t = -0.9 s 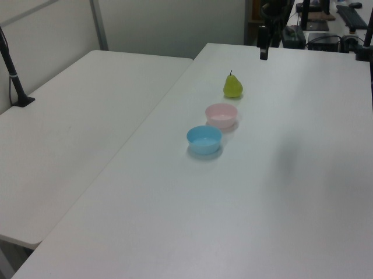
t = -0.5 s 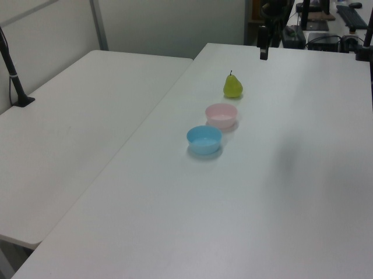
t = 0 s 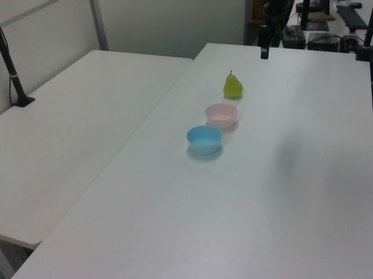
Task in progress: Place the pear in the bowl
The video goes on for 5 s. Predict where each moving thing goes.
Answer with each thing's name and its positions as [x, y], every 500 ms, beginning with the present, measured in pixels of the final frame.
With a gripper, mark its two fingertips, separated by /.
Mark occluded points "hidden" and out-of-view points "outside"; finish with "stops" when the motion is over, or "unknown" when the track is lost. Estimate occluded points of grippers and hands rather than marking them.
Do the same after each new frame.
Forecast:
green pear: [233, 87] [233, 87] [233, 87] [233, 87] [233, 87] [233, 86] [232, 83] [232, 64] [232, 54] [230, 75] [225, 92]
gripper: [275, 47]/[265, 58] [266, 40]/[255, 50] [254, 50]/[243, 60] [244, 71]/[234, 82] [238, 81]/[228, 92] [232, 83]/[225, 91] [231, 81]/[224, 89] [231, 61]/[223, 68] [233, 48]/[224, 55] [226, 74]/[216, 81] [224, 89]/[216, 96]

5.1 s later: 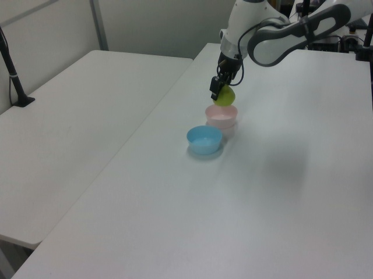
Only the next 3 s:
green pear: [224, 95] [222, 103] [221, 109] stops
gripper: [223, 92]/[214, 99] [220, 100]/[212, 107] [220, 106]/[212, 114] [220, 98]/[209, 110] [235, 70]/[222, 82] [262, 55]/[251, 68] [279, 46]/[268, 57]

